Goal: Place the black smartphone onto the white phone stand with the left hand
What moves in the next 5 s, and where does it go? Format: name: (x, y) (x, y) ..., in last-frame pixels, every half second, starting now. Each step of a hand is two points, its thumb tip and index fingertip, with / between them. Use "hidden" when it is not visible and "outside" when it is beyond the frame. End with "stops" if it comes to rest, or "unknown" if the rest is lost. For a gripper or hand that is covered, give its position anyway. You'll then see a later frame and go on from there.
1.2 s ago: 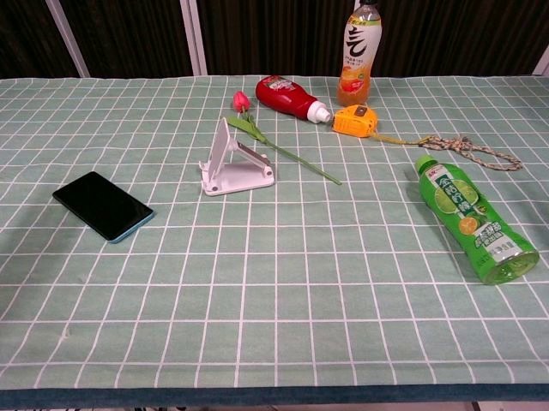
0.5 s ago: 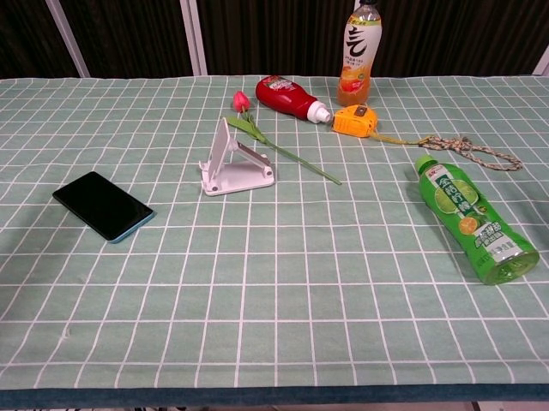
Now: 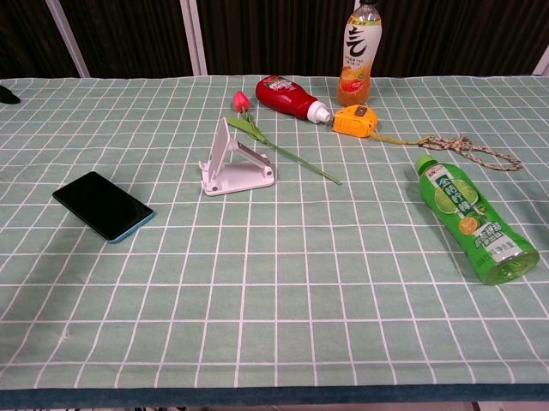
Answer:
black smartphone: (104, 206) (104, 206) (104, 206) (104, 206) (104, 206) (105, 204) (113, 188) (148, 132) (195, 103) (218, 113) (221, 121)
left robot hand: (0, 167)/(20, 101) (36, 205)/(114, 142) (58, 218)/(124, 172) (72, 225)/(128, 188) (80, 225)/(130, 192) (85, 222)/(129, 192) (95, 207)/(133, 175) (140, 155)/(157, 120) (199, 124)/(195, 96) (224, 131)/(220, 103) (229, 136)/(222, 108)

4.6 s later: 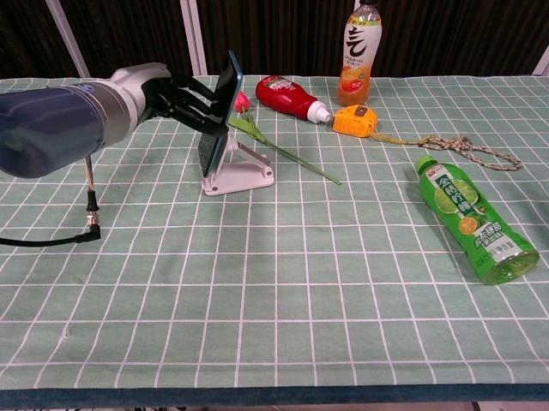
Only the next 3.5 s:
black smartphone: (220, 114) (221, 123) (220, 125) stops
left robot hand: (227, 131)/(223, 103) (229, 138)/(222, 110) (226, 140)/(220, 111) (227, 143)/(222, 114) (226, 145)/(222, 115) (224, 147)/(215, 107) (217, 151)/(200, 95) (208, 154)/(191, 92)

